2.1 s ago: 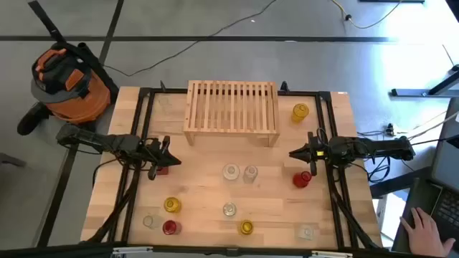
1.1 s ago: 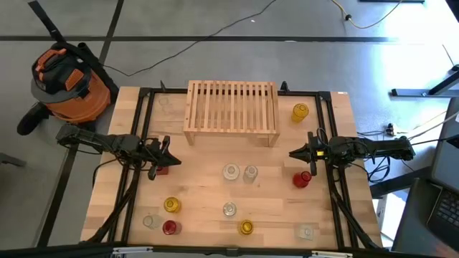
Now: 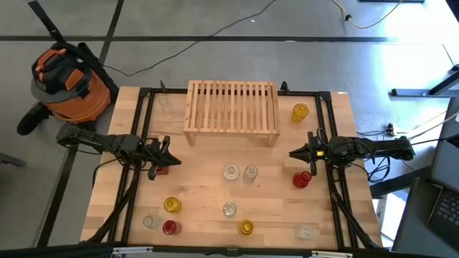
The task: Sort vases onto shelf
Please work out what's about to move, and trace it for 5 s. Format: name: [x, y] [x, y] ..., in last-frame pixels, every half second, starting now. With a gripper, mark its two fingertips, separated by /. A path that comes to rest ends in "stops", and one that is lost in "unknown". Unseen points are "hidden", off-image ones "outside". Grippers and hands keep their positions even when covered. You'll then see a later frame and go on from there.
robot's left gripper: [181, 163]/[181, 163] [182, 162]/[182, 162] [182, 159]/[182, 159] [178, 141]/[178, 141] [142, 106]/[142, 106] [143, 101]/[143, 101] stops
robot's right gripper: [289, 155]/[289, 155] [289, 147]/[289, 147] [307, 121]/[307, 121] [320, 109]/[320, 109] [329, 104]/[329, 104] [299, 85]/[299, 84] [313, 80]/[324, 78] [303, 97]/[311, 96] [305, 104]/[311, 103] [303, 108]/[309, 107] [302, 111]/[303, 111]

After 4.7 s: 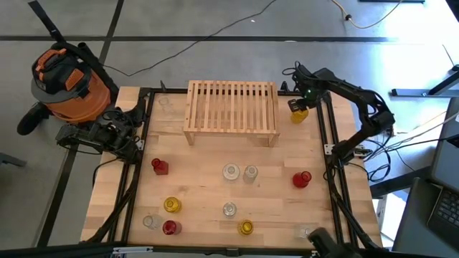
yellow glass vase: [300, 113] [301, 115] [293, 82] [279, 77] [271, 84] [269, 86] stops
robot's right gripper: [302, 111]/[307, 110] [305, 112]/[305, 111] [303, 79]/[303, 79] [279, 72]/[279, 72] [276, 80]/[276, 80] [271, 80]/[272, 79] [270, 82]/[271, 80] [269, 82]/[274, 78] stops

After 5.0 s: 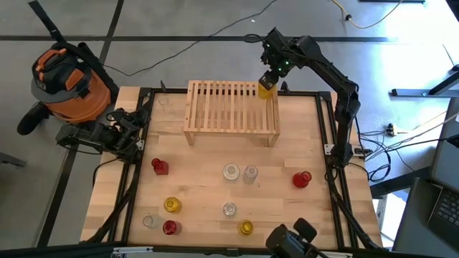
round red glass vase: [302, 179] [302, 179] [302, 179] [302, 179] [302, 179] [302, 180] [296, 191] [295, 199] [296, 202] [296, 203] hidden
robot's right gripper: [268, 80]/[273, 75] [269, 79]/[275, 74] [272, 90]/[276, 87] [302, 149]/[303, 142] [307, 173]/[310, 167] [307, 178]/[309, 174] [292, 173]/[292, 173] [295, 177]/[295, 176] [296, 209]/[287, 197] [296, 211]/[286, 202] [293, 210]/[286, 204]

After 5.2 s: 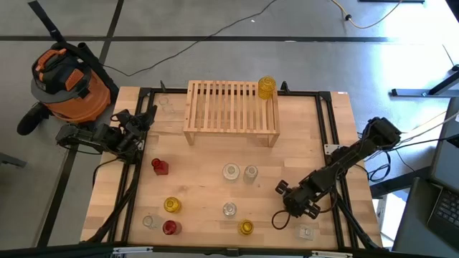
round red glass vase: hidden hidden [276, 173] [255, 135] [239, 102] [234, 103] [236, 106] [236, 105] [237, 106] [237, 101] [238, 95]
robot's right gripper: [291, 208]/[286, 205] [284, 193]/[282, 191] [273, 178]/[272, 175] [245, 124]/[245, 122] [237, 95]/[238, 94] [235, 101]/[237, 100] [234, 102]/[239, 99] [237, 97]/[247, 92] [234, 115]/[235, 114] [234, 111]/[234, 111] [238, 102]/[238, 102]

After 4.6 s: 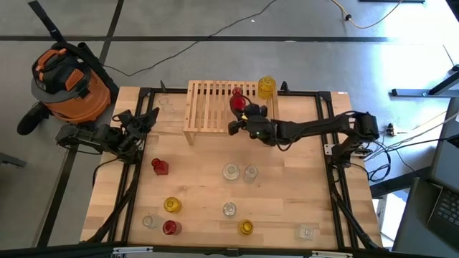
round red glass vase: [237, 100] [238, 94] [239, 89] stops
square red glass vase: [161, 167] [161, 167] [161, 167] [161, 167] [161, 167] [161, 167] [161, 167] [161, 167] [161, 167] [165, 165] [195, 143]
robot's left gripper: [159, 109]/[159, 109] [159, 109]/[159, 109] [159, 109]/[159, 109] [159, 109]/[159, 109] [159, 110]/[159, 110] [168, 129]/[168, 129] [169, 143]/[169, 143] [155, 152]/[156, 158] [155, 155]/[157, 161] [158, 163]/[159, 164] [188, 139]/[188, 140]
robot's right gripper: [235, 109]/[235, 109] [239, 101]/[239, 101] [241, 98]/[241, 98] [243, 96]/[243, 96] [245, 104]/[245, 104] [250, 165]/[250, 162] [253, 163]/[254, 158] [257, 162]/[258, 157] [258, 163]/[259, 158] [261, 163]/[262, 158] [260, 149]/[262, 144]

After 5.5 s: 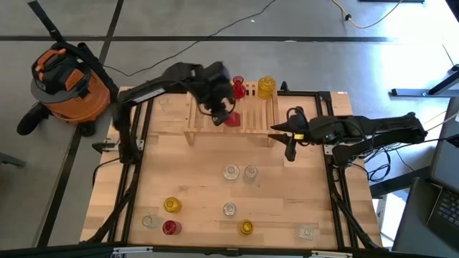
square red glass vase: [232, 117] [237, 106] [239, 108] [240, 108] [240, 108] [240, 107] [239, 105] [239, 103] stops
robot's left gripper: [226, 112]/[226, 112] [230, 102]/[231, 104] [233, 96]/[236, 100] [237, 92]/[240, 96] [219, 95]/[222, 100] [217, 100]/[219, 105] [217, 100]/[220, 105] [217, 100]/[220, 105] [209, 94]/[212, 99] [165, 93]/[169, 97] [157, 92]/[162, 96]
robot's right gripper: [269, 135]/[270, 129] [258, 127]/[260, 123] [255, 129]/[257, 124] [255, 129]/[257, 124] [245, 128]/[246, 125] [240, 121]/[240, 121] [239, 114]/[239, 114] [238, 112]/[238, 112] [246, 114]/[246, 114] [274, 104]/[274, 104] [274, 104]/[274, 104]

